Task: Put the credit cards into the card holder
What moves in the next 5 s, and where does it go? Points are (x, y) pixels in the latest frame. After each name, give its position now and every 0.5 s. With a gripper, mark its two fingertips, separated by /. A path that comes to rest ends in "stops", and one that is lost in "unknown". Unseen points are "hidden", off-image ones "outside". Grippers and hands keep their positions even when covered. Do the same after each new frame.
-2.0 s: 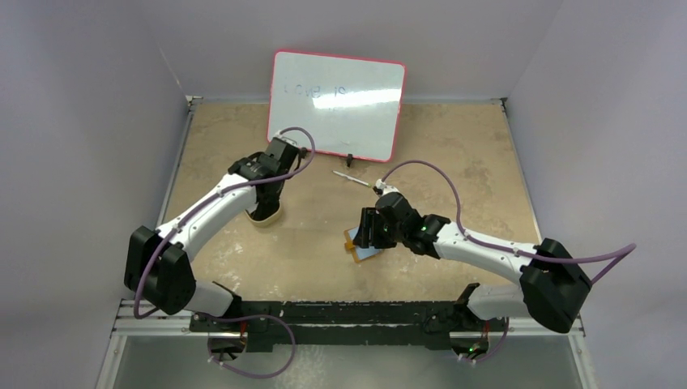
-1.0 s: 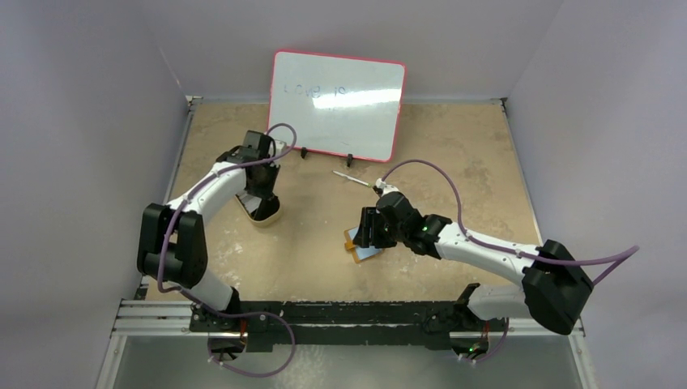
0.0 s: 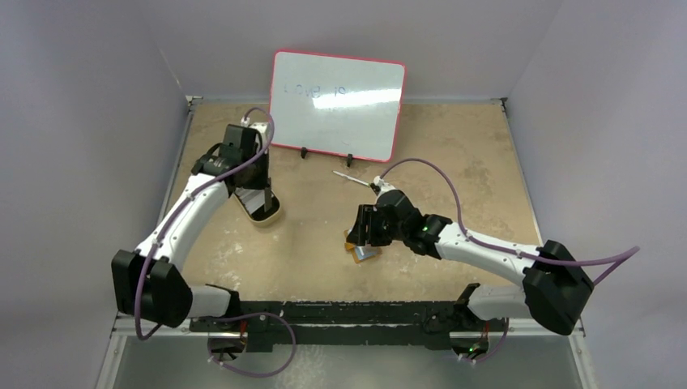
orange card holder: (363, 244) (363, 244) (363, 244) (363, 244) (363, 244) (363, 244) (369, 240) (380, 240) (383, 241) stops
black credit card: (267, 198) (306, 199) (325, 205) (328, 217) (333, 228) (347, 228) (365, 239) (374, 236) (379, 233) stops
robot's left gripper: (267, 183)/(268, 183) (299, 190)/(300, 189) (318, 195)/(318, 195) (330, 211)/(331, 211) (325, 207)/(329, 205) (309, 214)/(315, 211) (334, 241)/(342, 239) (349, 240)/(357, 238) (363, 242)/(371, 240) stops
robot's right gripper: (348, 239)/(361, 238) (352, 234)/(365, 234) (340, 213)/(347, 213) (338, 214)/(343, 215) (341, 221)/(341, 221) (354, 223)/(354, 223) (372, 234)/(372, 234) (378, 229)/(378, 229) (385, 227)/(385, 227) stops

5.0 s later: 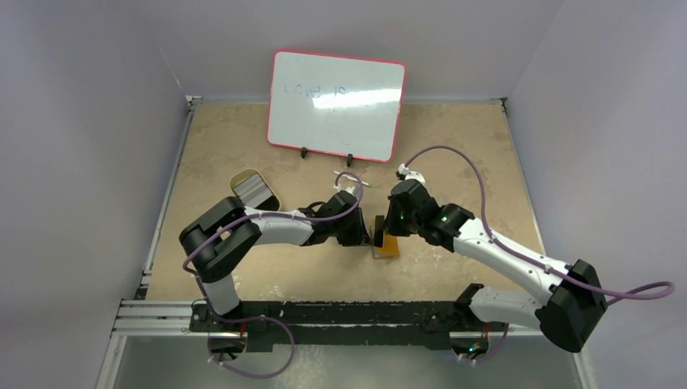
orange card holder: (385, 240) (385, 238) (384, 237) (376, 237) (373, 237) (370, 240) stops
robot's left gripper: (368, 242)/(371, 242) (371, 235)/(372, 235) (369, 233)/(370, 232) (358, 235)/(359, 235) (355, 236)/(356, 236) (342, 242)/(343, 242) stops

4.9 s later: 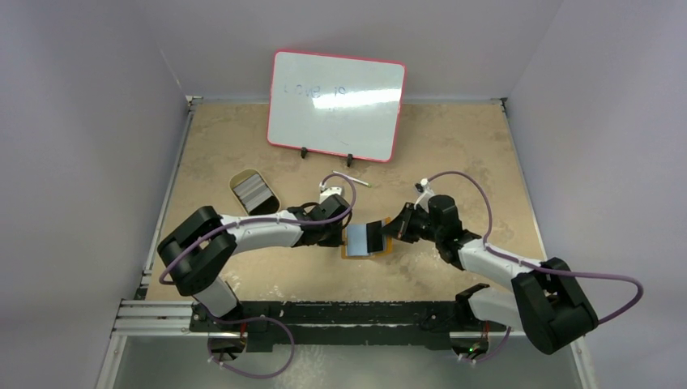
black credit card: (375, 236) (376, 240) (377, 239) (376, 239) (372, 239) (371, 237) (371, 237) (365, 240) stops
robot's left gripper: (337, 241)/(339, 241) (338, 241)/(339, 241) (339, 241)/(341, 241) (340, 241)/(342, 241) (341, 241)/(342, 241) (343, 241)/(344, 241) (342, 242)/(344, 242) (341, 243)/(342, 242) (330, 243)/(334, 243) (346, 232)/(357, 231) (346, 229)/(357, 227)
robot's right gripper: (380, 229)/(380, 229) (382, 233)/(382, 233) (385, 232)/(385, 232) (383, 232)/(383, 232) (380, 233)/(380, 233) (376, 231)/(379, 232) (382, 230)/(384, 231) (368, 238)/(370, 238) stops

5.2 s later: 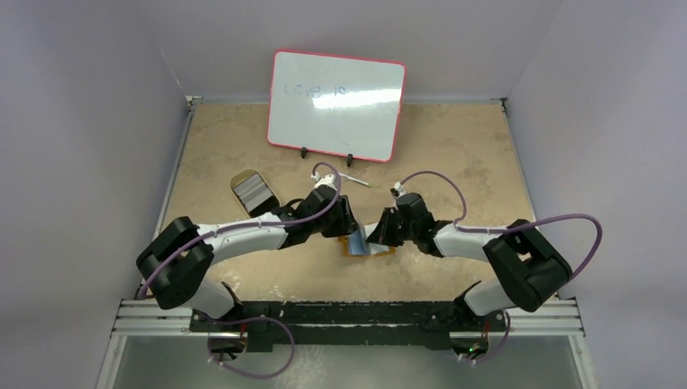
orange card holder: (367, 241) (367, 241) (365, 240) (362, 240) (360, 240) (359, 240) (357, 239) (356, 239) (353, 240) stops
robot's left gripper: (347, 228)/(358, 226) (353, 225)/(359, 224) (358, 230)/(360, 229) (367, 226)/(369, 226) (363, 229)/(366, 229) (363, 228)/(366, 228) (358, 230)/(360, 230) (346, 218)/(349, 218) (331, 207)/(336, 206) (272, 186)/(281, 185) (255, 199)/(267, 202)
robot's right gripper: (368, 239)/(368, 239) (367, 239)/(367, 239) (368, 239)/(368, 239) (379, 233)/(381, 233) (381, 226)/(382, 226) (378, 233)/(380, 233) (375, 234)/(376, 234) (377, 228)/(380, 229) (356, 231)/(362, 231) stops

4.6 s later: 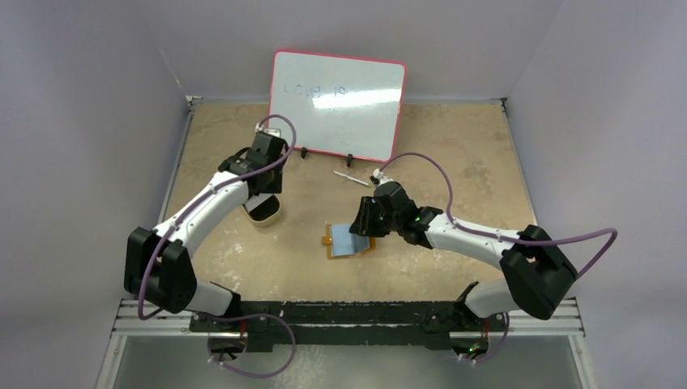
robot's left gripper: (262, 186)/(274, 187) (254, 198)/(267, 201) (253, 197)/(267, 201) (253, 197)/(265, 201) (245, 189)/(257, 192) (250, 193)/(263, 197) (252, 195)/(255, 196) (247, 183)/(258, 186) (233, 170)/(249, 175) (242, 176)/(255, 180) (246, 175)/(251, 176)

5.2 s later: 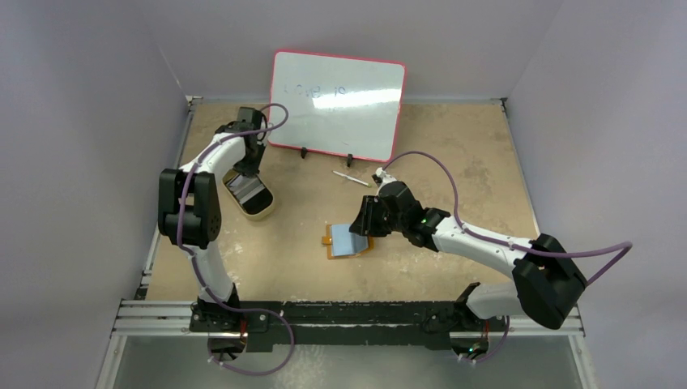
black credit card: hidden hidden (281, 178) (306, 177) stops
black credit card: hidden hidden (275, 177) (294, 176) stops
silver credit card: hidden (238, 179) (239, 176) (246, 175) (278, 179) (329, 203) (349, 217) (349, 231) (352, 233) (361, 226) (367, 233)
robot's left gripper: (247, 175)/(250, 176) (247, 173)/(250, 174) (240, 162)/(241, 162) (244, 165)/(245, 165) (273, 175)/(274, 174) (322, 199)/(323, 198) (344, 211)/(345, 211) (341, 228)/(342, 228) (345, 228)/(346, 228) (360, 216)/(360, 216) (351, 234)/(352, 234)
robot's right gripper: (351, 228)/(358, 228) (351, 228)/(358, 228) (351, 228)/(358, 228) (352, 225)/(359, 226) (355, 232)/(362, 233) (365, 242)/(370, 243) (368, 242)/(373, 242) stops

